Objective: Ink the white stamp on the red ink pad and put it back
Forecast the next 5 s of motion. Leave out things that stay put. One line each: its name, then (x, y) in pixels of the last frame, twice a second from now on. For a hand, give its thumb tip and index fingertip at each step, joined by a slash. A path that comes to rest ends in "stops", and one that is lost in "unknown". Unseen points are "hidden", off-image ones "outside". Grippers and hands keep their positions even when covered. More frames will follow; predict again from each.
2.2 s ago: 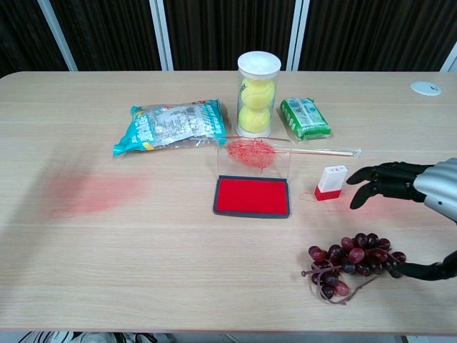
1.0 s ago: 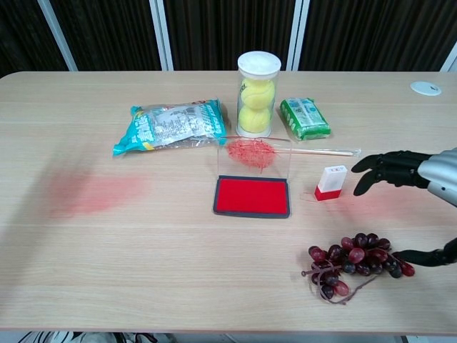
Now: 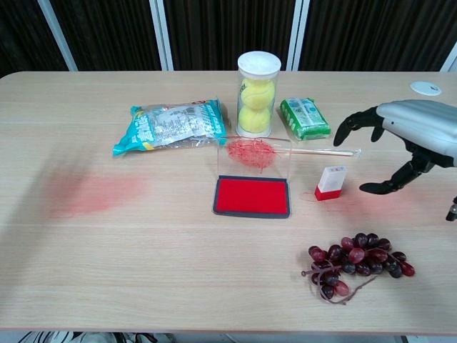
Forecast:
white stamp with red base: (331, 183) (331, 183) (331, 183) (331, 183) (330, 183) (330, 182) (329, 181) (318, 176) (287, 171) (261, 174) (250, 181)
five-fingered robot hand: (361, 188)/(336, 144) (347, 186)/(330, 156) (338, 184)/(326, 162) (333, 184)/(324, 168) (330, 184)/(322, 171) (329, 183)/(322, 173) (328, 183)/(322, 172) (316, 177)/(310, 166) (284, 171)/(279, 160) (257, 175)/(252, 162) (246, 182)/(242, 170)

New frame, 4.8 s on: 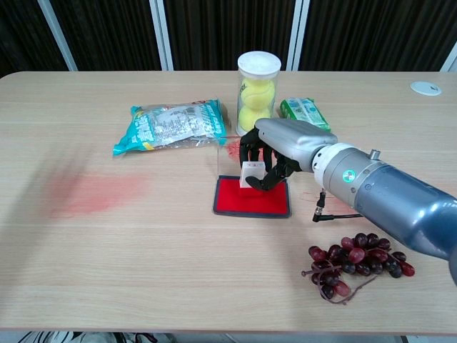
white stamp with red base: (252, 179) (248, 184) (243, 176) (251, 183) (265, 170) (311, 168) (331, 170) (334, 171) (337, 174) stops
five-fingered robot hand: (248, 179)/(243, 167) (243, 186)/(240, 173) (238, 177)/(235, 164) (246, 184)/(243, 171) (261, 170)/(257, 157) (308, 170)/(303, 157) (329, 170)/(325, 159) (331, 171)/(328, 161) (334, 174)/(331, 163) stops

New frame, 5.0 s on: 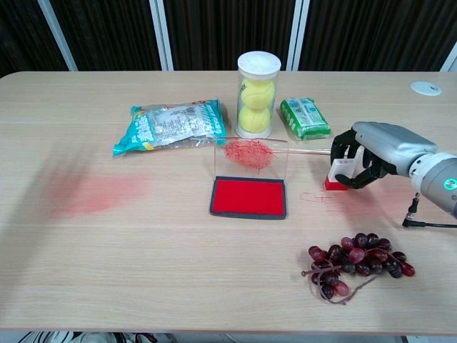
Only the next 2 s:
five-fingered robot hand: (336, 177)/(333, 164) (338, 180)/(332, 165) (341, 185)/(328, 151) (361, 180)/(340, 112) (389, 164)/(363, 84)

